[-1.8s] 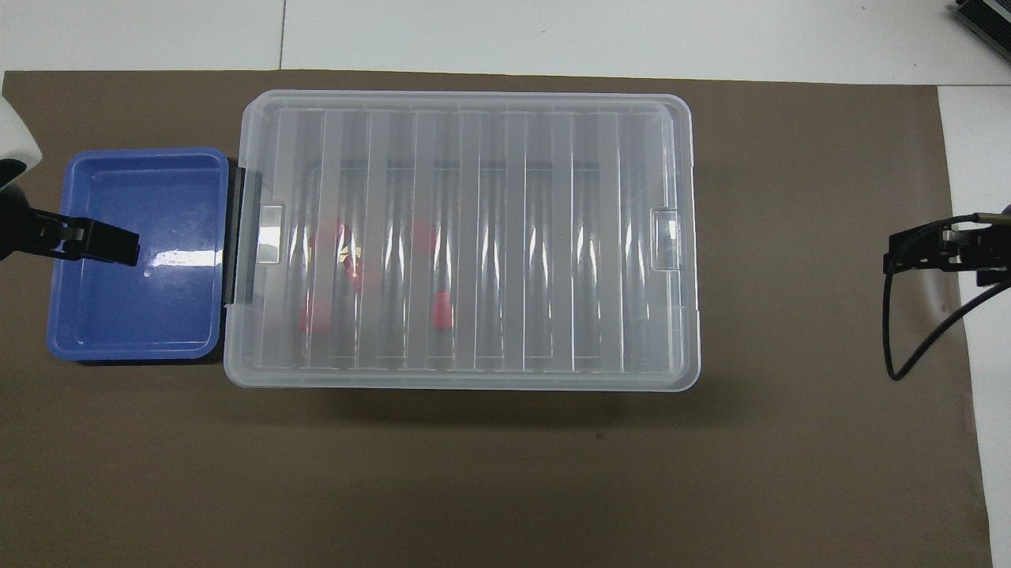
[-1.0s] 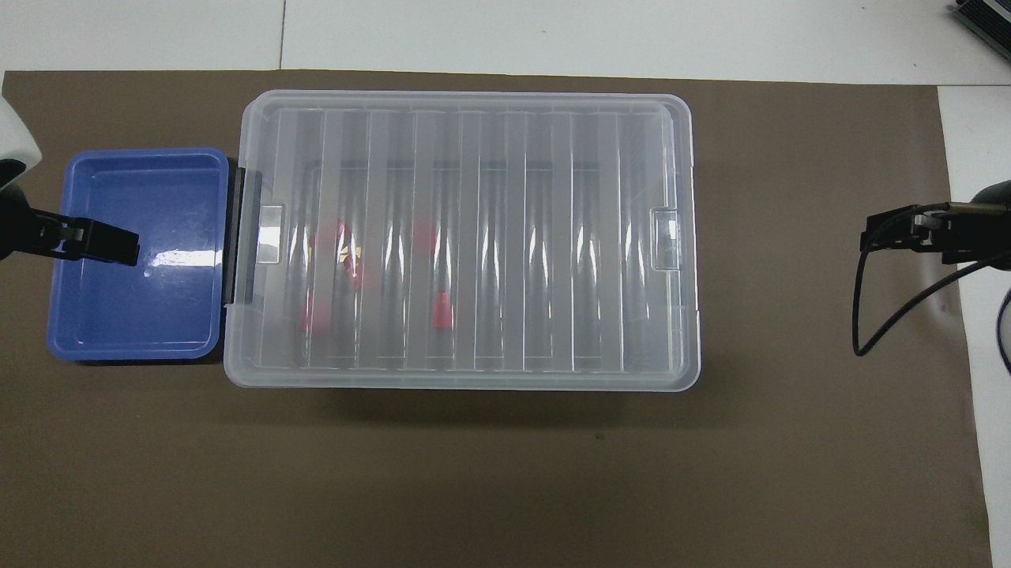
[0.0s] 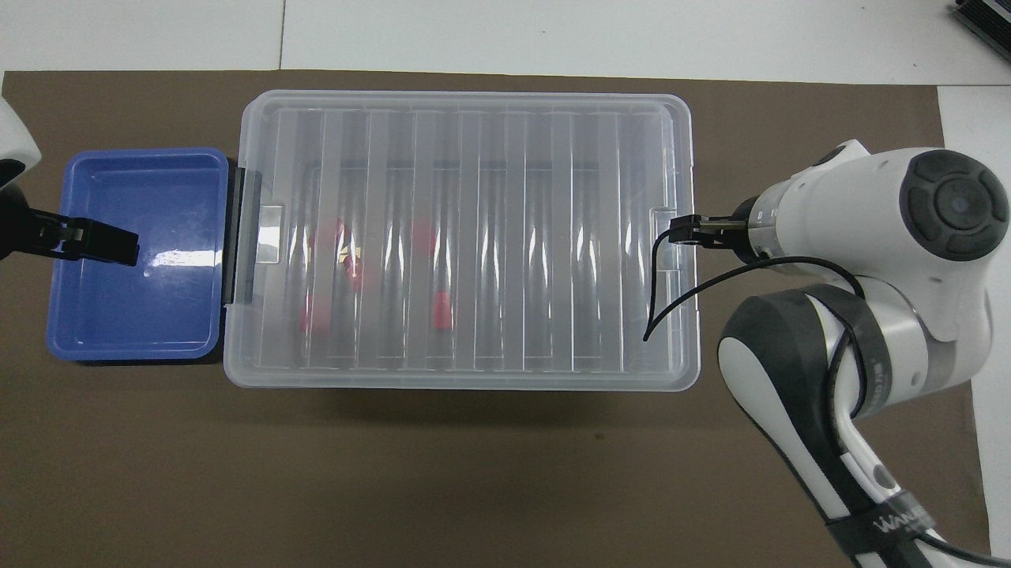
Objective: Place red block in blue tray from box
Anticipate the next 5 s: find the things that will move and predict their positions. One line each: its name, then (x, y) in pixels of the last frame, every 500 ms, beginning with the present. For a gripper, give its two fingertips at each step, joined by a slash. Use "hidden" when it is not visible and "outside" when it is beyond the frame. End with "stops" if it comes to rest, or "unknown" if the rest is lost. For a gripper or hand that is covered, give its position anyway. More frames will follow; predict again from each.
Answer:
clear plastic box lid: (464, 238) (464, 238) (464, 238) (471, 238) (510, 239) (570, 240) (615, 241) (629, 242) (640, 243) stops
robot's left gripper: (126, 251)/(30, 240) (126, 251)/(30, 240) (126, 251)/(30, 240) (126, 251)/(30, 241) (126, 252)/(30, 241) (126, 252)/(30, 241) (126, 252)/(30, 241) (103, 249)/(5, 246) (159, 210)/(72, 243) (302, 205)/(238, 245) (338, 232)/(284, 265)
robot's right gripper: (746, 241)/(683, 236) (741, 257)/(680, 251) (730, 267)/(668, 263) (746, 285)/(684, 282) (788, 292)/(725, 291) (847, 284)/(784, 293) (888, 283)/(827, 296) (904, 283)/(843, 299) (913, 284)/(853, 300) (923, 279)/(860, 296) (938, 278)/(865, 288)

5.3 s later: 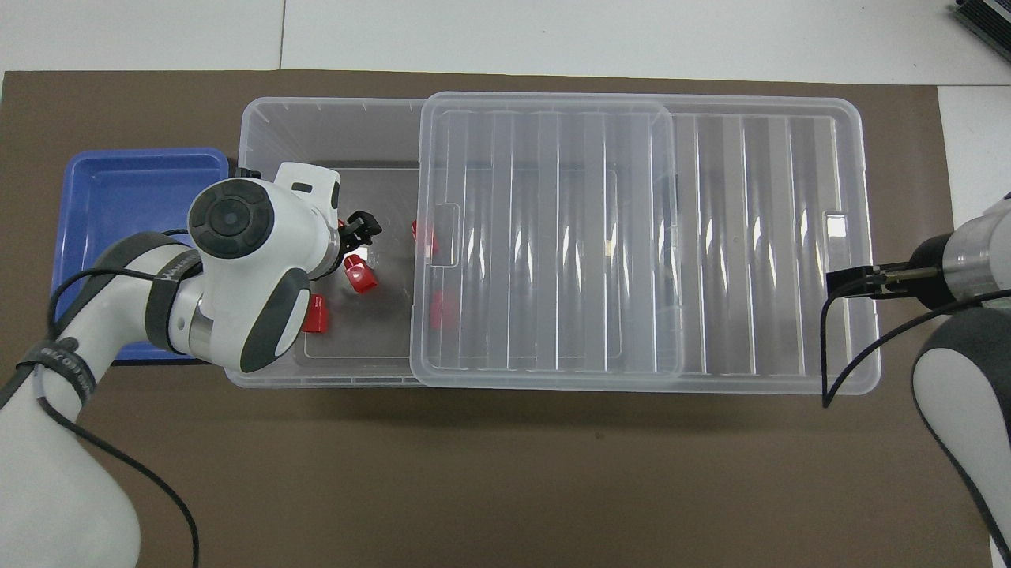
clear plastic box lid: (643, 241) (643, 241) (643, 241) (643, 241) (643, 241) (643, 241) (641, 241) (637, 241) (571, 240) (501, 238) (480, 238)
red block: (360, 275) (360, 275) (349, 274) (302, 269) (130, 250) (81, 259) (137, 281) (154, 299) stops
robot's left gripper: (363, 236)/(314, 269) (375, 241)/(329, 273) (376, 260)/(347, 279) (321, 254)/(300, 265) (130, 233)/(100, 239) (104, 256)/(79, 256) (151, 285)/(129, 285) (166, 298)/(145, 298) (180, 298)/(130, 297) (114, 263)/(45, 264) (54, 270)/outside
robot's right gripper: (911, 285)/(834, 288) (941, 247)/(853, 244) (976, 242)/(887, 235) (966, 264)/(879, 257) (960, 265)/(891, 257) (911, 235)/(909, 235) (901, 240)/(900, 240) (870, 242)/(869, 242) (801, 244)/(801, 244) (733, 259)/(732, 259) (707, 265)/(707, 265)

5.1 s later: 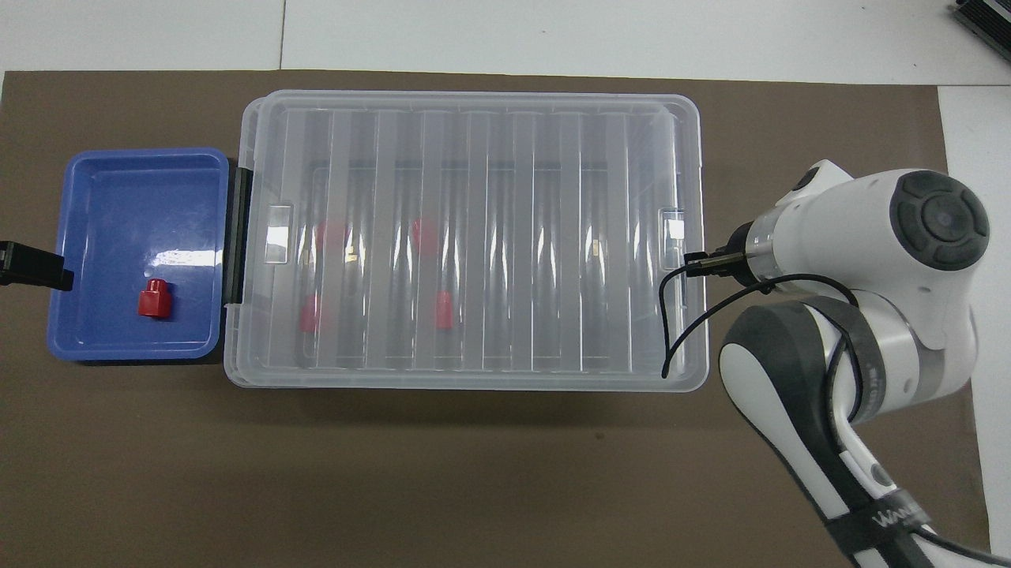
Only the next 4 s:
robot's left gripper: (59, 279)/outside (66, 279)/outside (67, 279)/outside (135, 275)/(51, 264) stops
robot's right gripper: (706, 266)/(706, 266) (702, 267)/(701, 267) (713, 263)/(712, 263) (839, 260)/(823, 259) (997, 243)/(919, 231) outside/(924, 238) (1000, 272)/(912, 260) (984, 273)/(896, 264) (971, 276)/(886, 266)

